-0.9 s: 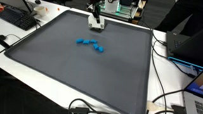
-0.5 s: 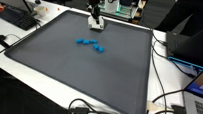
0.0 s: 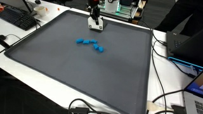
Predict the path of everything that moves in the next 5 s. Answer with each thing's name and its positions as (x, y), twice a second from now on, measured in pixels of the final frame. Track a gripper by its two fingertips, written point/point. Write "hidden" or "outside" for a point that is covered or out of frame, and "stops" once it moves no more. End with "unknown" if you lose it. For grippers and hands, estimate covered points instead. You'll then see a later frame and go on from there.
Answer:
gripper: (98, 24)/(98, 25) (97, 25)/(97, 25) (97, 25)/(97, 25) (97, 25)/(97, 25) (98, 25)/(97, 25) (98, 25)/(98, 25) (99, 24)/(97, 27) (98, 20)/(95, 25) (94, 14)/(91, 18) (92, 5)/(90, 9) outside/(93, 2)

